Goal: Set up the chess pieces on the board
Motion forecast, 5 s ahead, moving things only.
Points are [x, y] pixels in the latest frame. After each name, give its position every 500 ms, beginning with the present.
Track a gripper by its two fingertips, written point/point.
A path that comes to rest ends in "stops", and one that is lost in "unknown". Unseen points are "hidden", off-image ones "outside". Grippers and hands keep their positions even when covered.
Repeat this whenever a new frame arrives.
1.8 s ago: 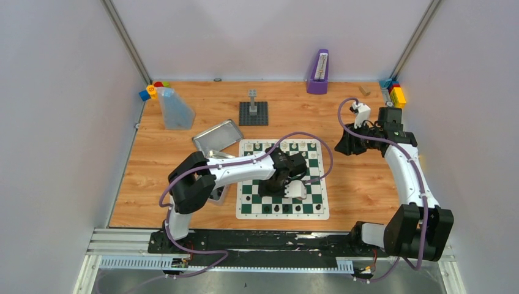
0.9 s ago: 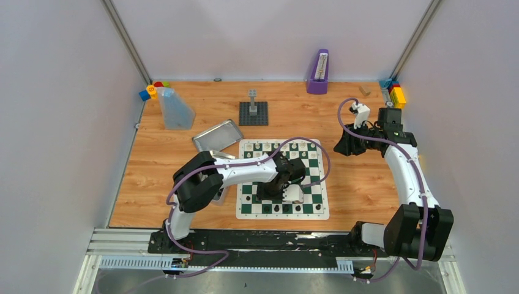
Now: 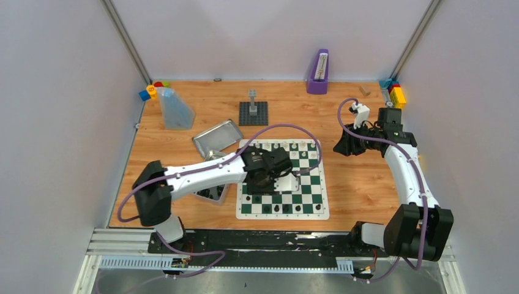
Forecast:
black chess piece: hidden hidden hidden hidden hidden hidden [221, 182] [221, 182] [221, 182] [221, 180] [223, 166]
robot's left gripper: [255, 179]/[254, 191] [215, 152]/[224, 174] [205, 158]/[216, 179] [210, 172]/[217, 187] [215, 180]/[219, 190] [219, 183]/[220, 186] [216, 173]/[216, 174] [217, 173]/[223, 181] [220, 177]/[225, 184] [222, 177]/[223, 179] [226, 162]/[227, 164]
robot's right gripper: [334, 149]/[339, 147] [333, 150]/[338, 148] [333, 150]/[338, 148] [333, 150]/[338, 148] [332, 150]/[337, 148] [332, 150]/[337, 148] [332, 150]/[337, 148] [332, 150]/[336, 148] [331, 151]/[336, 149] [331, 151]/[336, 150] [324, 152]/[329, 150]

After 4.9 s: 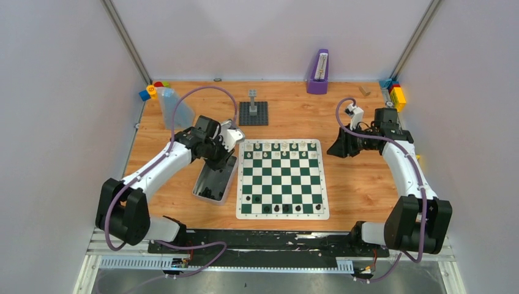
black chess piece: [219, 169] [254, 147] [269, 133] [272, 128] [273, 125] [273, 124] [273, 124] [273, 124] [274, 125] [292, 144] [314, 184]
robot's left gripper: [223, 165]/[225, 167] [258, 139]/[259, 140] [271, 126]/[272, 125] [271, 122]/[272, 120] [271, 120]/[272, 119] [271, 121]/[272, 119] [272, 121]/[273, 119] [272, 120]/[274, 118] [267, 126]/[277, 119] [244, 110]/[259, 113] [218, 120]/[236, 129]
robot's right gripper: [327, 152]/[331, 150] [295, 154]/[298, 148] [286, 138]/[288, 134] [280, 129]/[282, 130] [277, 124]/[279, 126] [273, 123]/[274, 125] [271, 124]/[272, 125] [271, 125]/[271, 125] [274, 129]/[274, 129] [294, 151]/[295, 151] [318, 187]/[318, 186]

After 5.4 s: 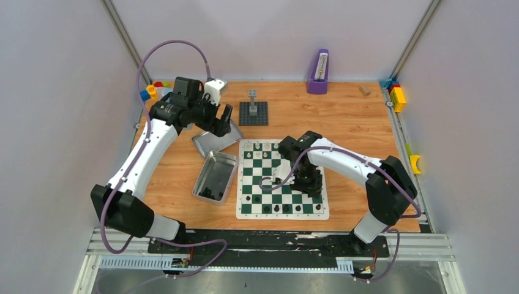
black chess piece: [315, 196] [315, 194] [315, 193] [309, 190] stops
robot's right gripper: [318, 198]/[318, 197] [318, 197]/[318, 195] [317, 194]/[317, 192] [305, 191]/[308, 182] [302, 190]/[306, 184] [302, 189]/[307, 183] [305, 189]/[307, 186] [305, 186]/[307, 183] [308, 190]/[312, 184] [308, 189]/[310, 185] [307, 189]/[309, 187]

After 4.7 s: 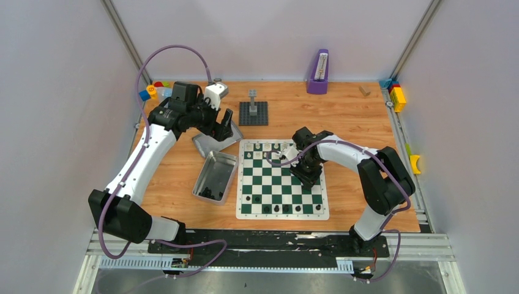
black chess piece: [307, 188] [306, 188] [298, 177] [283, 169] [274, 192] [274, 192] [274, 192] [274, 192] [274, 192] [274, 191] [281, 177]
robot's left gripper: [214, 123]/[232, 133] [214, 123]/[232, 133] [225, 129]/[239, 139] [257, 140]/[263, 141] [270, 149]/[275, 147] [231, 135]/[243, 141] [204, 139]/[220, 147] [203, 139]/[219, 147] [203, 139]/[219, 147] [203, 138]/[219, 147] [208, 138]/[223, 147]
robot's right gripper: [308, 189]/[310, 186] [307, 189]/[309, 187] [301, 179]/[303, 177] [288, 157]/[288, 157] [287, 158]/[290, 156] [276, 184]/[281, 175] [273, 193]/[277, 185] [273, 192]/[275, 187] [273, 190]/[274, 188] [273, 187]/[273, 186] [279, 176]/[280, 175]

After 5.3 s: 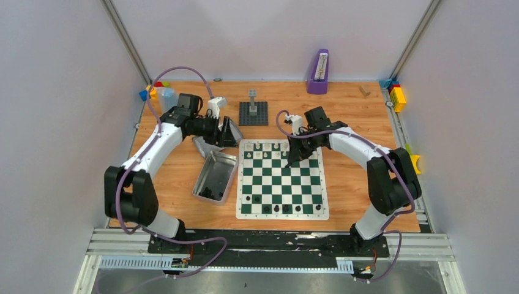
black chess piece: [287, 166] [285, 150] [288, 144] [290, 143] [291, 143] [292, 143] [293, 143] [294, 145] [289, 146] [271, 180] [258, 201]
robot's left gripper: [228, 142]/[238, 146] [266, 144]/[271, 139] [283, 141]/[286, 136] [285, 143]/[287, 138] [289, 144]/[292, 140] [291, 145]/[292, 142] [293, 146]/[293, 144] [293, 146]/[293, 146] [287, 147]/[287, 147] [272, 182]/[272, 182] [254, 204]/[254, 204]
robot's right gripper: [288, 161]/[289, 161] [289, 145]/[290, 144] [292, 140]/[293, 140] [294, 139]/[295, 139] [293, 139]/[294, 139] [294, 138]/[295, 138] [294, 138]/[295, 138] [295, 135]/[301, 133] [329, 129]/[337, 129] [339, 135]/[347, 135] [339, 136]/[347, 135]

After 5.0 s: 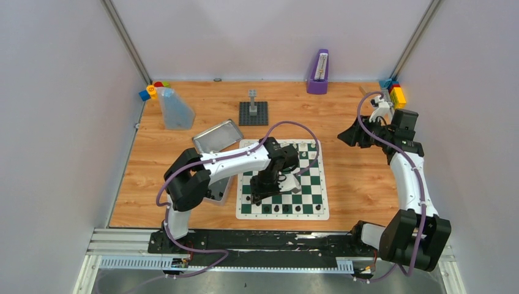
robot's left gripper: [254, 203]/[254, 203] [254, 206]/[254, 206] [254, 208]/[254, 208] [253, 208]/[253, 208] [252, 207]/[252, 209] [252, 206]/[253, 210] [258, 188]/[260, 199] [212, 173]/[220, 184] [205, 181]/[214, 191] [204, 185]/[212, 195] [210, 187]/[210, 187]

